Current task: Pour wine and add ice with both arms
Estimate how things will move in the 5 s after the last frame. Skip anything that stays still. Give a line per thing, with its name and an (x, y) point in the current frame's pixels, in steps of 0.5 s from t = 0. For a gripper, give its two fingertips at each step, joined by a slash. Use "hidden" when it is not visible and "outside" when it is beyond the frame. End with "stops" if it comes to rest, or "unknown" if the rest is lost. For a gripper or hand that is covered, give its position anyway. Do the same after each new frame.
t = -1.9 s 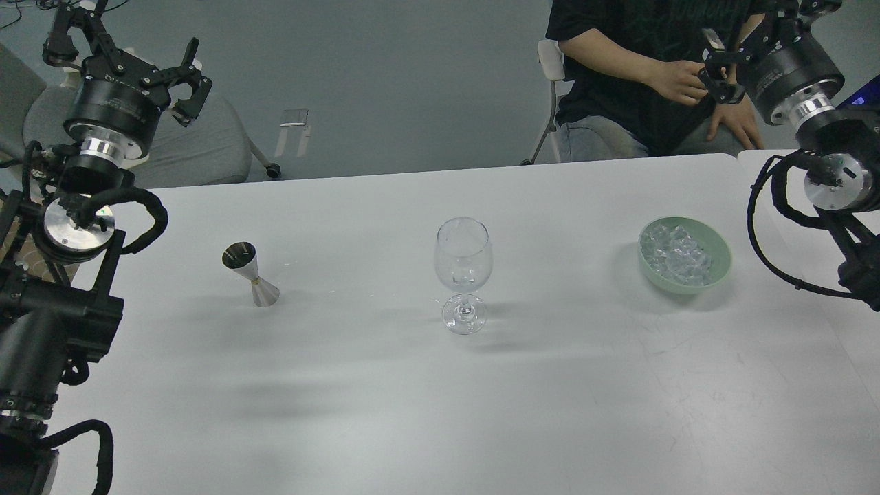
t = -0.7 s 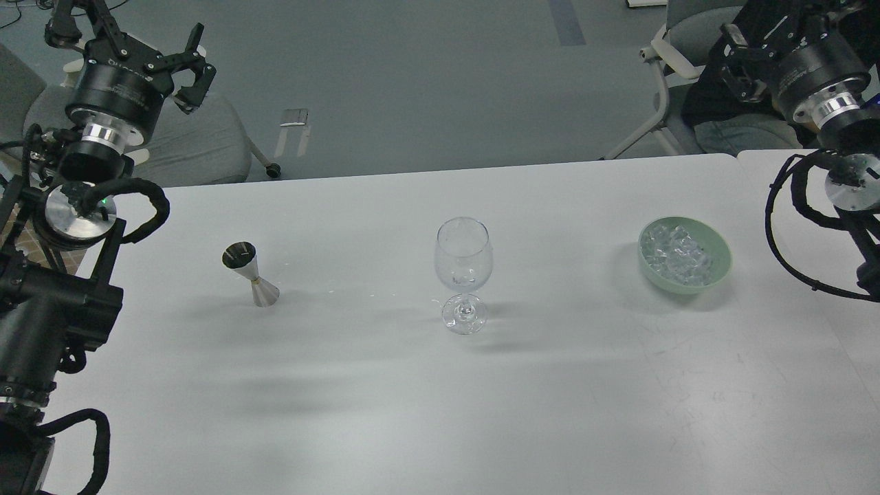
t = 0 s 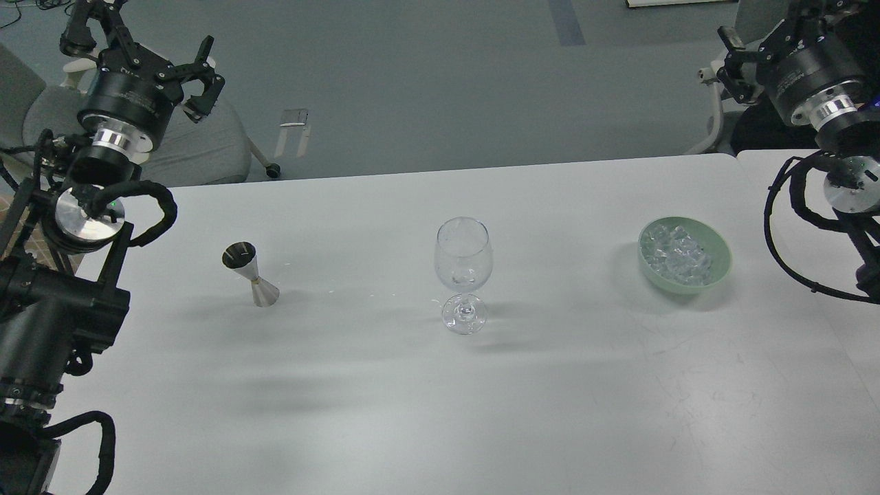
steel jigger: (252, 274) (252, 274) (252, 274) (252, 274) (252, 274) (252, 274) (252, 274) (253, 273) (261, 258) (262, 203) (266, 149)
robot's left gripper: outside/(197, 35) outside/(199, 33) (103, 39)/(180, 89) (107, 198)/(179, 234) (172, 276)/(235, 304) (198, 293)/(257, 309) (212, 267)/(268, 281) (242, 255)/(275, 264) (262, 258)/(262, 258) (258, 218)/(258, 218) (278, 145)/(278, 145)
robot's right gripper: outside/(728, 22) outside/(719, 24) outside/(722, 34) outside/(714, 47) outside/(713, 58) (764, 1)/(711, 64) (763, 7)/(711, 69) (763, 8)/(711, 70) (763, 8)/(711, 70) (768, 6)/(715, 68) (760, 12)/(709, 74)

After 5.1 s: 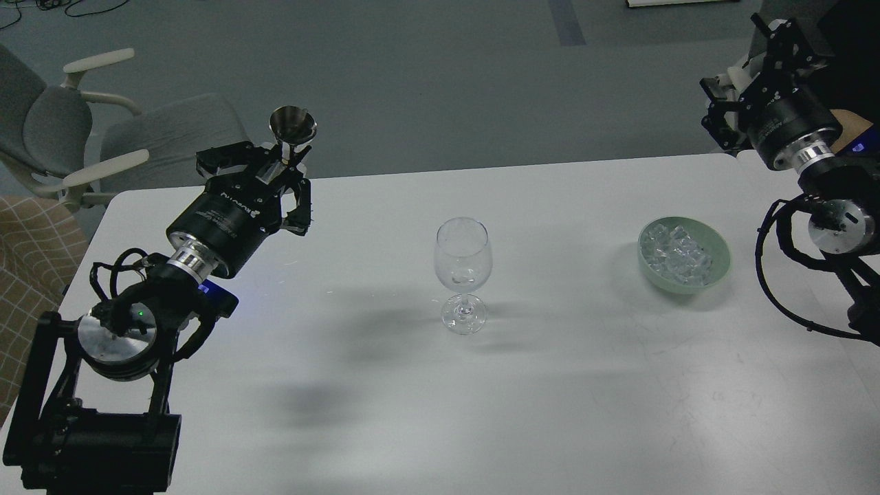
steel jigger: (286, 147) (392, 201) (400, 208) (411, 214) (407, 212) (405, 207) (403, 202) (405, 210) (409, 208) (405, 201) (409, 184)
robot's left gripper: (299, 144)/(299, 144) (396, 190)/(396, 190) (404, 197)/(404, 197) (412, 204)/(412, 204) (404, 201)/(404, 201) (396, 187)/(396, 187) (396, 188)/(396, 188) (396, 196)/(396, 196) (403, 185)/(403, 185) (394, 182)/(394, 182) (400, 160)/(400, 160)
robot's right gripper: (760, 14)/(709, 75) (759, 24)/(709, 84) (757, 27)/(708, 87) stops

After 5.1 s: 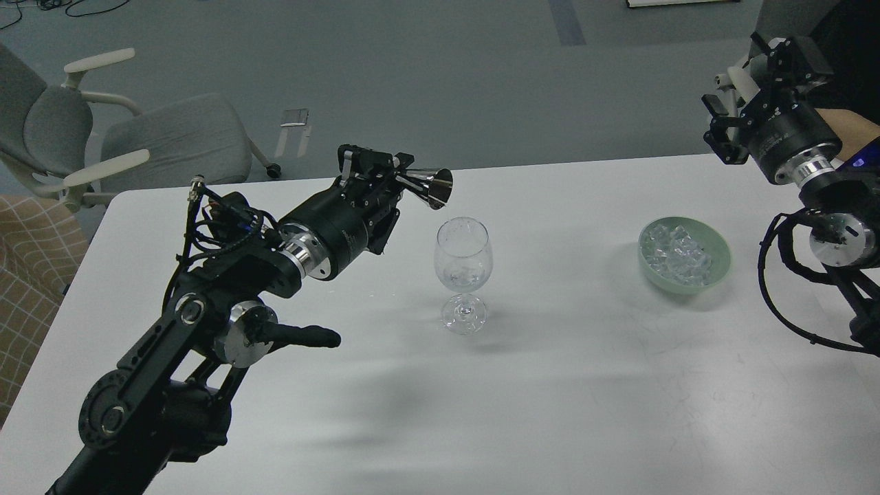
steel jigger: (410, 180) (413, 179) (415, 198) (393, 181) (343, 195) (282, 245) (258, 274) stops
robot's left gripper: (402, 158)/(402, 158) (406, 154)/(406, 154) (414, 172)/(414, 172) (405, 161)/(405, 161) (300, 171)/(300, 171) (260, 241)/(265, 245) (253, 264)/(267, 272) (250, 263)/(269, 274) (251, 264)/(270, 276) (252, 260)/(271, 271) (246, 256)/(270, 271)
robot's right gripper: (760, 33)/(711, 91) (759, 33)/(709, 92) (756, 42)/(708, 100) (755, 45)/(708, 103) (754, 46)/(707, 104) (752, 48)/(707, 105) (749, 53)/(704, 110) (745, 58)/(700, 114) stops

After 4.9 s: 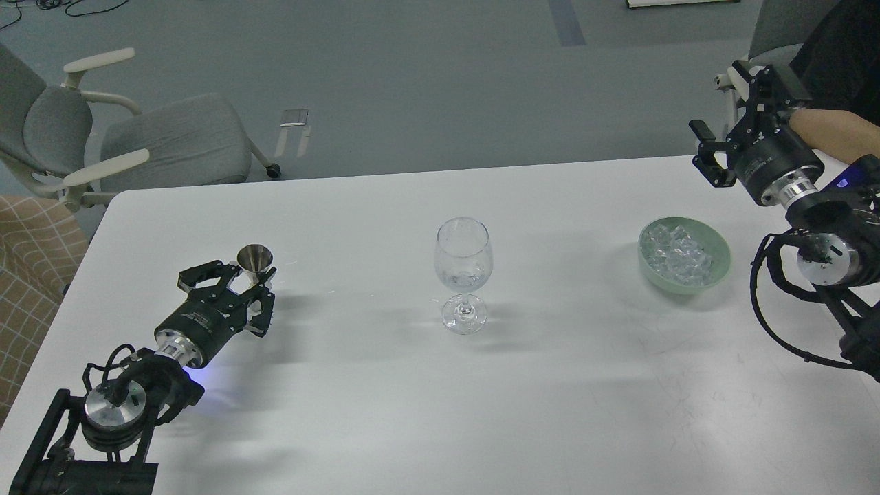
robot's left gripper: (246, 257)/(270, 271) (232, 255)/(276, 281) (231, 254)/(277, 281) (186, 277)/(236, 309) outside/(69, 277) (13, 61)/(88, 111) (136, 55)/(189, 109) (184, 56)/(233, 109) stops
robot's right gripper: (740, 62)/(697, 118) (740, 62)/(697, 118) (740, 62)/(697, 118) (742, 61)/(698, 117) (746, 54)/(702, 111) (739, 55)/(713, 113) (759, 124)/(786, 154) (695, 218)/(743, 210) (670, 235)/(717, 223) (664, 243)/(706, 230) (672, 249)/(706, 237)

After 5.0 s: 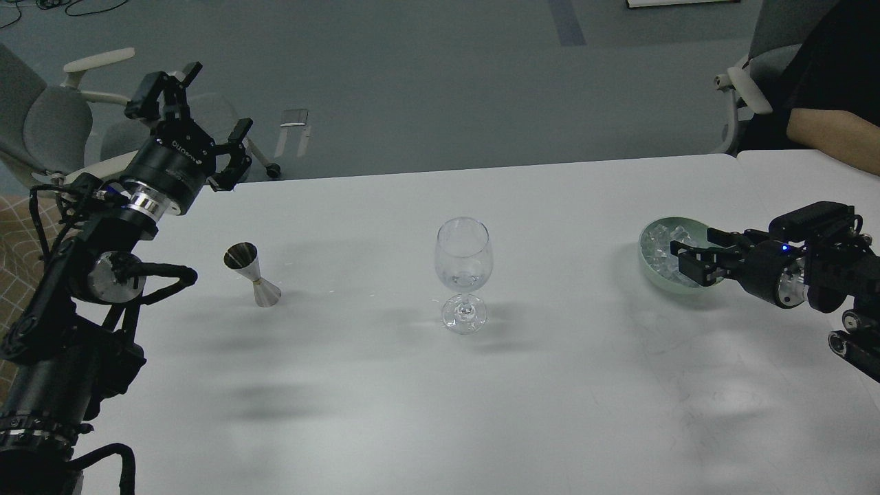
clear ice cube: (683, 242) (684, 242) (686, 233) (666, 201) (557, 189) (451, 180) (441, 199) (440, 211) (440, 221) (443, 228) (449, 231)
robot's right gripper: (672, 249)/(705, 237) (671, 249)/(697, 240) (681, 247)/(686, 245) (683, 197)/(683, 197) (599, 124)/(599, 124) (444, 190)/(444, 190) (430, 230)/(430, 230) (431, 236)/(434, 230) (435, 236)/(438, 229) (436, 243)/(441, 234) (445, 242)/(450, 232)

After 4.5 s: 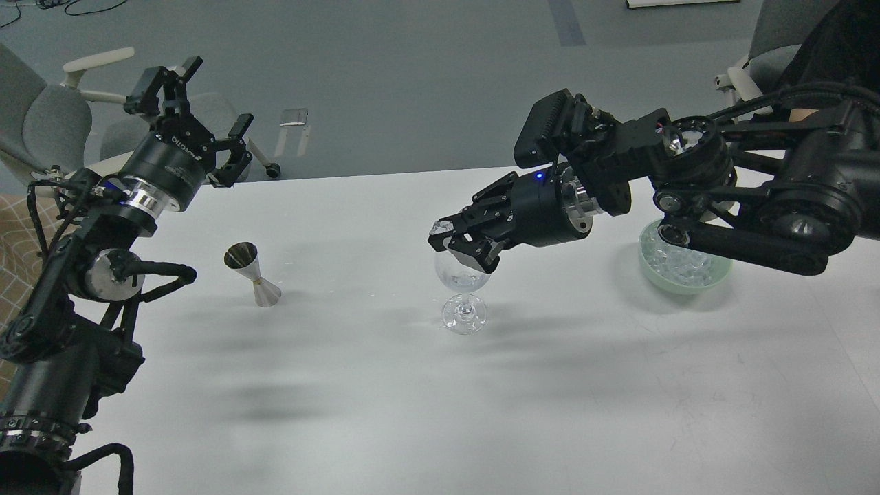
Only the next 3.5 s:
clear ice cube: (443, 228) (449, 231) (455, 233) (459, 226) (463, 230) (465, 269) stops
robot's right gripper: (436, 243)/(441, 234) (446, 241)/(451, 232) (450, 251)/(455, 242) (453, 244)/(458, 234) (457, 235)/(464, 224) (454, 237)/(466, 216) (452, 182)/(468, 159) outside

